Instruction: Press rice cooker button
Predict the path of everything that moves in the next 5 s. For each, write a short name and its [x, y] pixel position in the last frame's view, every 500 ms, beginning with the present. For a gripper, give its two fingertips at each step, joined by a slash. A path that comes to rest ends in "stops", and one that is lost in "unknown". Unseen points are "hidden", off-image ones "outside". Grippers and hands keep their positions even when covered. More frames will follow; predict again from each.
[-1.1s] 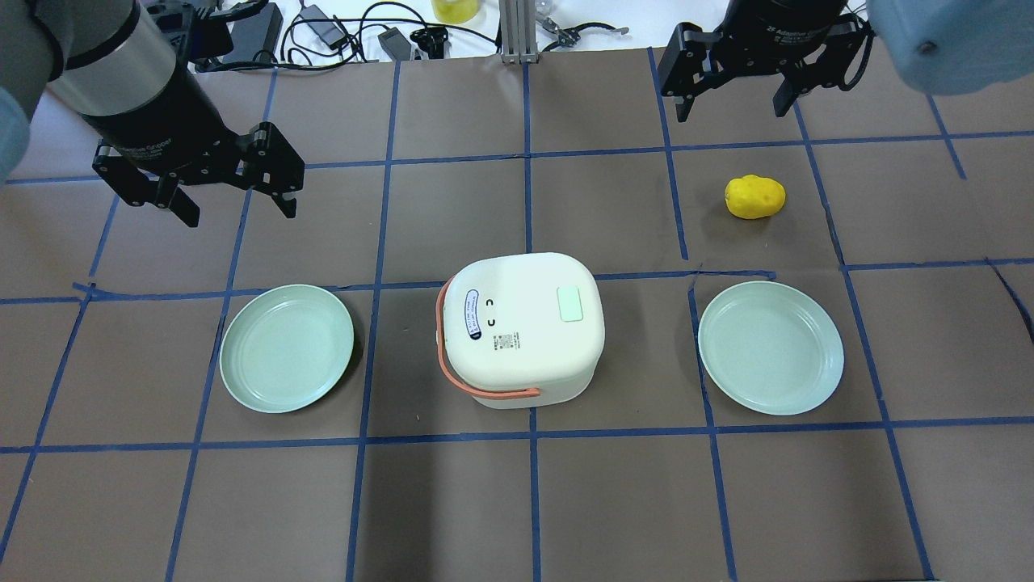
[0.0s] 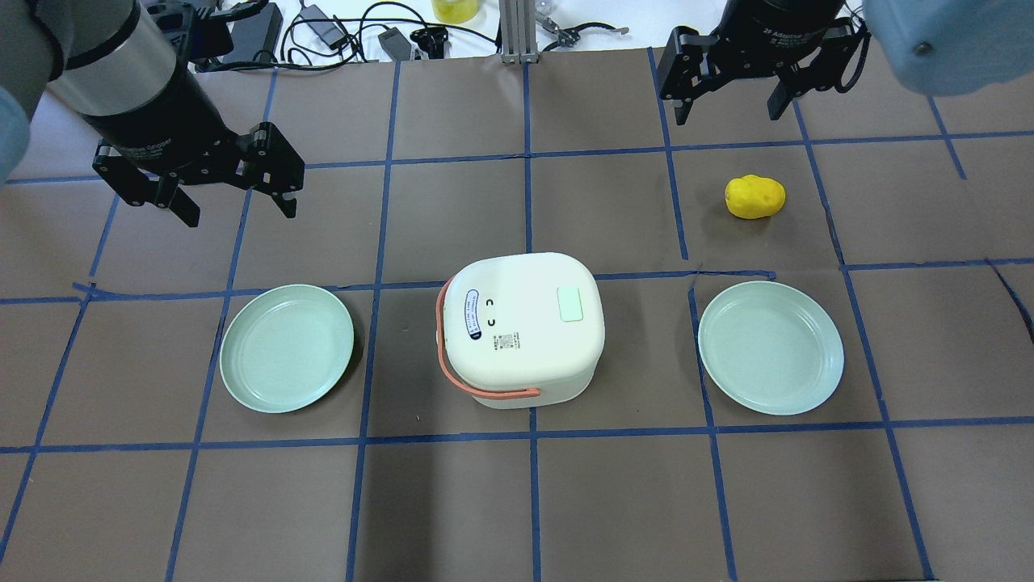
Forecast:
robot's right gripper: [684, 118]/[764, 114] [679, 171]/[690, 170] [597, 247]/[597, 247] [571, 286]/[571, 286] [569, 296]/[569, 296] [569, 301]/[569, 300] [568, 296]/[569, 296] [555, 241]/[593, 237] [621, 130]/[695, 125] [678, 66]/[768, 70] [695, 62]/[786, 69]

